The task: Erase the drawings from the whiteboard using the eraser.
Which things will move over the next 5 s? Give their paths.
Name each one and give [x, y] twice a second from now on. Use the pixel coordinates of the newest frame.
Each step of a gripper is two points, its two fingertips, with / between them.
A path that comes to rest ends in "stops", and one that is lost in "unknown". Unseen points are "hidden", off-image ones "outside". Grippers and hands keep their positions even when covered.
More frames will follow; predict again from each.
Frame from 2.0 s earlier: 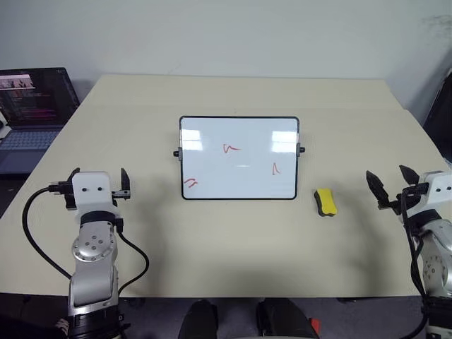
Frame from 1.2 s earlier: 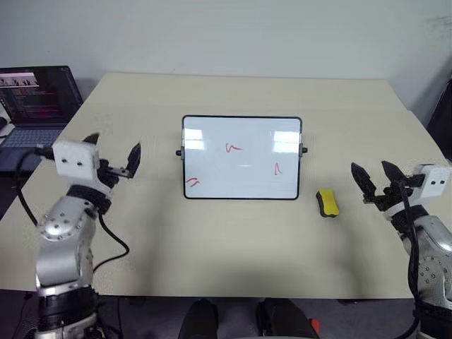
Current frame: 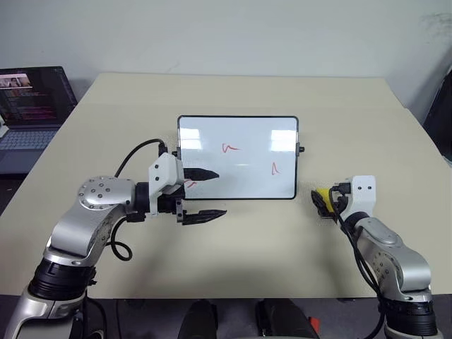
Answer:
yellow and black eraser: [326, 202] [326, 201] [304, 186] [261, 181] [194, 184] hidden hidden hidden hidden hidden hidden
left gripper: [220, 176]/[227, 211] [208, 179]/[219, 213] [176, 197]/[191, 225] [155, 199]/[174, 225] [141, 199]/[161, 224] [148, 200]/[166, 226] [150, 199]/[168, 226] [153, 199]/[170, 227] [155, 198]/[172, 225] [155, 198]/[172, 225] [158, 195]/[174, 223]
right gripper: [311, 191]/[339, 188] [315, 191]/[331, 187] [289, 185]/[300, 174] [246, 182]/[253, 168] [184, 189]/[188, 174] [183, 190]/[187, 175] [182, 191]/[184, 175] [180, 192]/[182, 176] [180, 192]/[182, 176] [182, 191]/[184, 174] [186, 192]/[189, 176]

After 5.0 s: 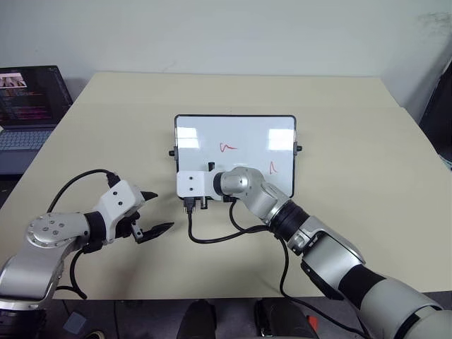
yellow and black eraser: hidden hidden hidden hidden hidden hidden hidden [206, 185] [268, 201] [249, 176] [249, 179]
left gripper: [158, 195]/[174, 223] [160, 196]/[175, 224] [160, 197]/[175, 225] [160, 199]/[176, 227] [162, 201]/[177, 229] [164, 200]/[178, 228] [165, 199]/[179, 227] [168, 195]/[183, 223] [186, 170]/[199, 201] [186, 167]/[199, 196] [186, 162]/[202, 189]
right gripper: [186, 192]/[189, 176] [187, 192]/[189, 176] [187, 190]/[189, 174] [186, 184]/[189, 169] [188, 195]/[190, 180] [191, 194]/[193, 179] [193, 194]/[195, 178] [196, 189]/[201, 174] [255, 204]/[263, 191] [237, 177]/[244, 165] [237, 181]/[245, 168]

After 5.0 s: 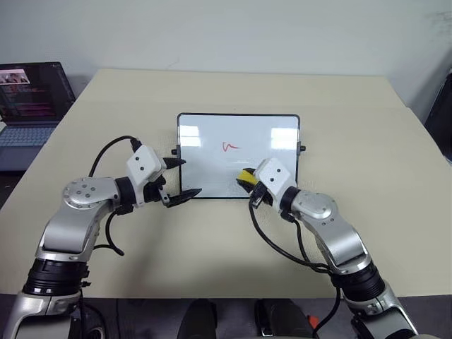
yellow and black eraser: [249, 179] [223, 139] [222, 149] [229, 156] [236, 156] [244, 156] [255, 166] [273, 179] [291, 195] [282, 165] [275, 175]
left gripper: [186, 162]/[202, 189] [186, 161]/[202, 188] [186, 163]/[202, 191] [187, 161]/[203, 189] [190, 161]/[205, 189] [193, 162]/[208, 189] [198, 162]/[212, 190] [204, 162]/[218, 190] [215, 162]/[227, 192] [218, 167]/[228, 198] [215, 168]/[226, 198]
right gripper: [237, 181]/[245, 168] [211, 140]/[220, 128] [212, 150]/[221, 138] [218, 157]/[227, 145] [225, 157]/[234, 145] [232, 157]/[241, 145] [243, 166]/[252, 154] [260, 179]/[270, 168] [278, 195]/[289, 184] [270, 164]/[282, 153] [264, 174]/[275, 164]

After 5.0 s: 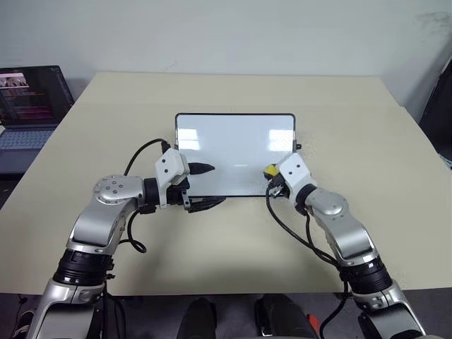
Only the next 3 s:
yellow and black eraser: [275, 175] [282, 169] [295, 170] [335, 194] stops
left gripper: [215, 168]/[226, 198] [215, 169]/[226, 198] [220, 169]/[230, 201] [257, 183]/[258, 220] [265, 188]/[264, 225] [210, 173]/[227, 197] [168, 172]/[195, 184]
right gripper: [264, 174]/[275, 164] [272, 169]/[283, 159] [285, 169]/[297, 160] [324, 189]/[339, 184] [318, 183]/[344, 179] [302, 184]/[331, 177] [295, 196]/[323, 186]

